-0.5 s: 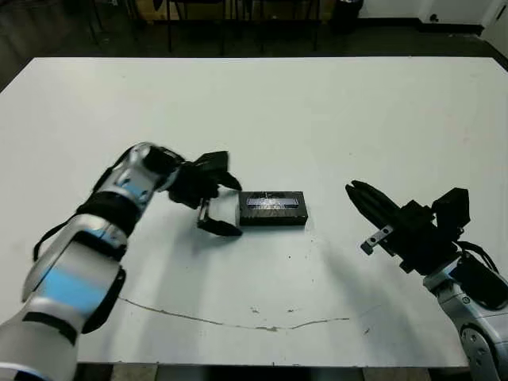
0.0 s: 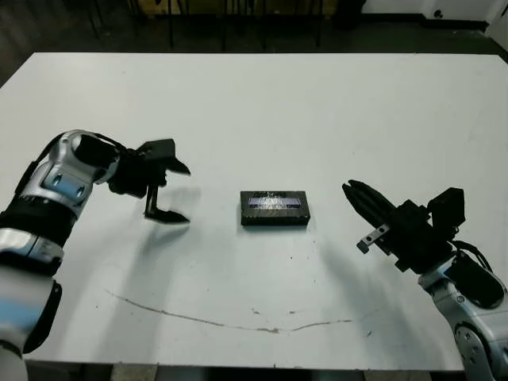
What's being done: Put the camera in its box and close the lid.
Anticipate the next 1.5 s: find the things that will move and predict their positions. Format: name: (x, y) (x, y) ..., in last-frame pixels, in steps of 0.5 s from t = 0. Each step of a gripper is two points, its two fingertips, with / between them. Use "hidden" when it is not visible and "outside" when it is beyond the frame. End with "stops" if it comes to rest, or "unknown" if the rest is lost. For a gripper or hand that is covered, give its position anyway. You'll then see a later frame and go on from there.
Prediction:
left gripper: (189, 221)/(190, 175) (243, 155)/(221, 136) (274, 166)/(266, 163) (277, 187)/(271, 187)
right gripper: (343, 185)/(349, 180) (351, 179)/(357, 176) (363, 175)/(369, 173) (364, 174)/(371, 171)

